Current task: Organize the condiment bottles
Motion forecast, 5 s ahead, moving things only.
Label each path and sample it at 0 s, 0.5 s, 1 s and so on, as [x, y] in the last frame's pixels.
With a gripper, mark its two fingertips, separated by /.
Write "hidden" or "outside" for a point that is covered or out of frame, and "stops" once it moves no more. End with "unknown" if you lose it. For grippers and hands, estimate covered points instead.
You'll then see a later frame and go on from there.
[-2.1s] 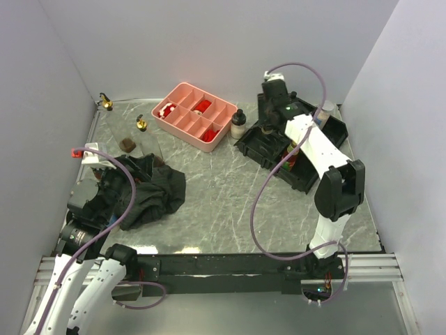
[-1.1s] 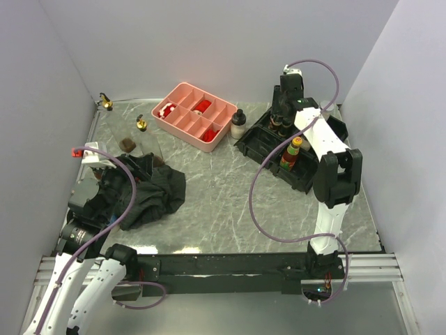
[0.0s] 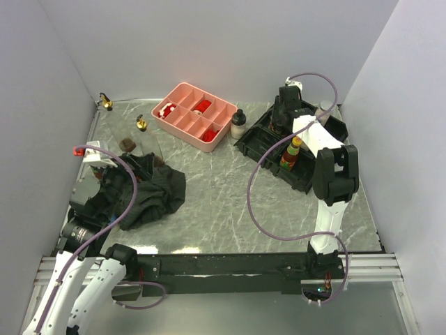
robot's right gripper: [277, 118]/[287, 120] [276, 119]/[286, 121] [275, 123]/[286, 127] [275, 127]/[286, 131] [272, 114]/[293, 120] [243, 99]/[265, 99] [227, 118]/[246, 112] [223, 117]/[241, 109] [230, 117]/[247, 111] [231, 119]/[247, 113] [230, 121]/[246, 116]

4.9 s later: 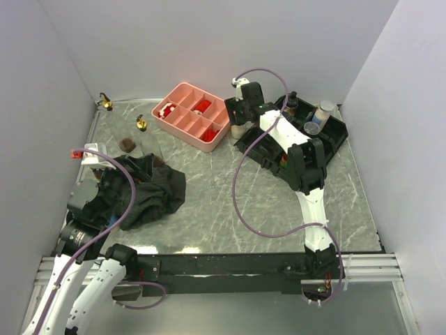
white bottle with black cap: [238, 124] [238, 124] [242, 121] [251, 110] [276, 95] [296, 92] [305, 96] [303, 104] [301, 108] stops
robot's right gripper: [231, 120]/[246, 115] [233, 121]/[246, 117] [236, 120]/[248, 116] [244, 107]/[258, 105] [269, 87]/[284, 87] [296, 85]/[312, 85] [301, 87]/[316, 87] [300, 96]/[314, 97] [296, 103]/[311, 104] [298, 87]/[321, 89] [258, 118]/[281, 118]

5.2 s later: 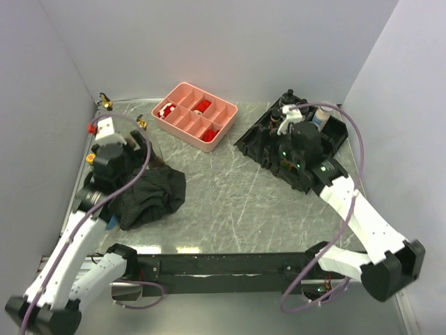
glass bottle with gold spout: [150, 145] [150, 145] [151, 145] [173, 147] [209, 163] [222, 167] [227, 173] [227, 174] [227, 174] [229, 171] [244, 151]
robot's left gripper: [124, 151]/[149, 142] [127, 129]/[151, 124] [139, 123]/[151, 122] [160, 123]/[169, 123] [204, 134]/[213, 136] [218, 140]/[226, 143] [219, 140]/[239, 145] [203, 111]/[227, 110] [152, 139]/[177, 137] [146, 158]/[170, 156] [143, 157]/[168, 156]
robot's right gripper: [250, 147]/[272, 143] [252, 139]/[273, 133] [255, 142]/[275, 135] [255, 145]/[276, 138] [255, 158]/[275, 153] [253, 163]/[273, 157] [239, 173]/[258, 163] [223, 168]/[242, 158] [219, 157]/[235, 149] [220, 154]/[229, 150] [245, 116]/[254, 113]

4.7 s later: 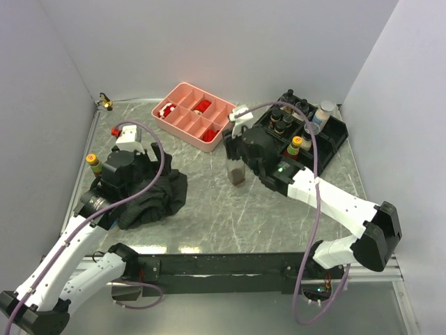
glass bottle with gold spout: [234, 161] [251, 144] [269, 128] [272, 130] stops
glass bottle with gold spout: [118, 126] [118, 126] [118, 126] [118, 126] [118, 126] [118, 126] [118, 126] hidden hidden [119, 126] [129, 124]
robot's left gripper: [145, 157]/[170, 156] [143, 157]/[168, 156] [142, 157]/[167, 156] [142, 158]/[167, 156] [142, 158]/[167, 156] [141, 158]/[166, 156] [125, 142]/[152, 135] [102, 109]/[126, 98] [98, 109]/[118, 100] [108, 104]/[117, 100] [120, 104]/[129, 101]
robot's right gripper: [224, 140]/[234, 136] [263, 107]/[272, 104] [267, 106]/[276, 103] [265, 116]/[272, 112] [260, 124]/[278, 112] [272, 118]/[296, 110] [271, 132]/[292, 128] [268, 136]/[286, 133] [270, 137]/[289, 134] [270, 137]/[290, 134] [274, 137]/[295, 134]

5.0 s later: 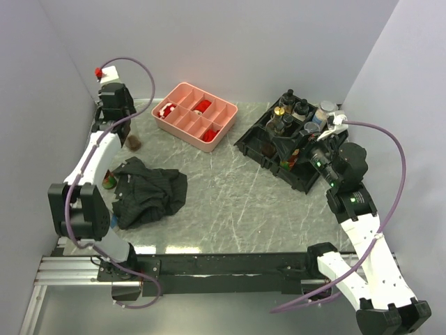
glass bottle with gold spout: [125, 124] [174, 136] [213, 165] [223, 170] [222, 174] [222, 174] [222, 174] [222, 174] [223, 170] [231, 143] [244, 109]
robot's left gripper: [117, 104]/[126, 102] [167, 109]/[176, 109] [214, 145]/[222, 149] [221, 151]/[229, 155] [217, 142]/[239, 154] [188, 106]/[214, 112] [149, 146]/[175, 150] [138, 148]/[165, 151] stops
robot's right gripper: [274, 137]/[295, 134] [277, 139]/[298, 135] [279, 142]/[300, 138] [277, 143]/[299, 140] [274, 144]/[294, 141] [235, 160]/[251, 148] [221, 166]/[232, 151] [216, 161]/[226, 147] [218, 157]/[224, 150] [229, 116]/[240, 114] [247, 88]/[257, 90]

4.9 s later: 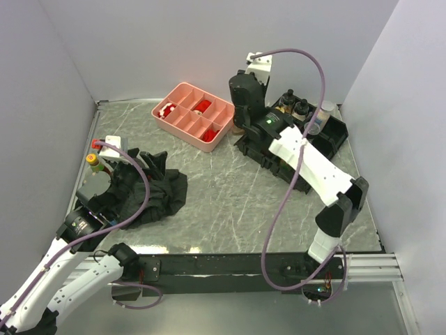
glass bottle with gold spout: [243, 108] [246, 113] [254, 114] [255, 120] [256, 123] stops
robot's left gripper: [139, 148]/[166, 151] [140, 149]/[167, 152] [140, 149]/[167, 152] [140, 149]/[167, 152] [140, 149]/[166, 152] [138, 149]/[165, 151] [125, 149]/[152, 145] [99, 152]/[124, 137] [78, 153]/[98, 136] [84, 160]/[97, 148] [91, 159]/[98, 154]
robot's right gripper: [245, 87]/[256, 89] [251, 90]/[261, 92] [259, 92]/[268, 94] [257, 102]/[266, 104] [257, 100]/[270, 103] [254, 96]/[276, 101] [249, 91]/[276, 94] [237, 141]/[260, 139] [239, 151]/[259, 148] [242, 153]/[262, 150] [243, 154]/[264, 151]

